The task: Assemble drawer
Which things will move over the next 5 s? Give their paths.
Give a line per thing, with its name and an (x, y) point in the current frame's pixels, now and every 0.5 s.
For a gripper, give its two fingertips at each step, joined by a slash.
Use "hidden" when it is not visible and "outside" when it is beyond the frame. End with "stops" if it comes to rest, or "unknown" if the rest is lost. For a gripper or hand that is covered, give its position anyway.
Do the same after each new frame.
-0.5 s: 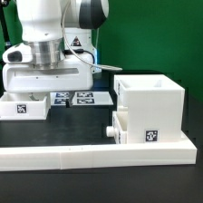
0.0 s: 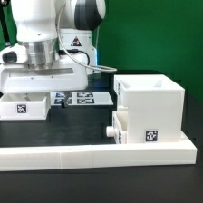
white drawer with knob: (24, 105) (27, 102) (30, 99) (32, 96) (36, 97) (42, 98) (52, 100) (62, 100) (71, 105) (84, 111) (91, 111)
gripper: (33, 109)/(59, 107) (42, 108)/(51, 108) (46, 108)/(47, 108) (54, 97)/(56, 97) (55, 97)/(56, 96) (56, 95)/(58, 94) (56, 95)/(57, 95) (59, 96)/(59, 96) (67, 100)/(67, 100) (77, 107)/(77, 106) (82, 107)/(82, 106)

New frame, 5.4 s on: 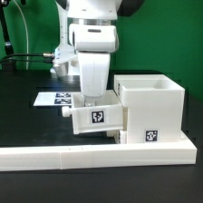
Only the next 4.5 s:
white drawer with knob: (96, 111) (99, 112) (102, 113) (105, 113) (105, 112) (105, 112) (105, 112) (105, 112) (105, 112) (115, 112)
gripper: (90, 108)/(90, 107) (94, 108)/(94, 107) (96, 109)/(96, 108) (98, 108)/(98, 107) (98, 108)/(98, 107) (92, 92)/(91, 83) (57, 79)/(57, 67) (50, 93)/(50, 79) (51, 110)/(54, 94) (71, 111)/(75, 94)

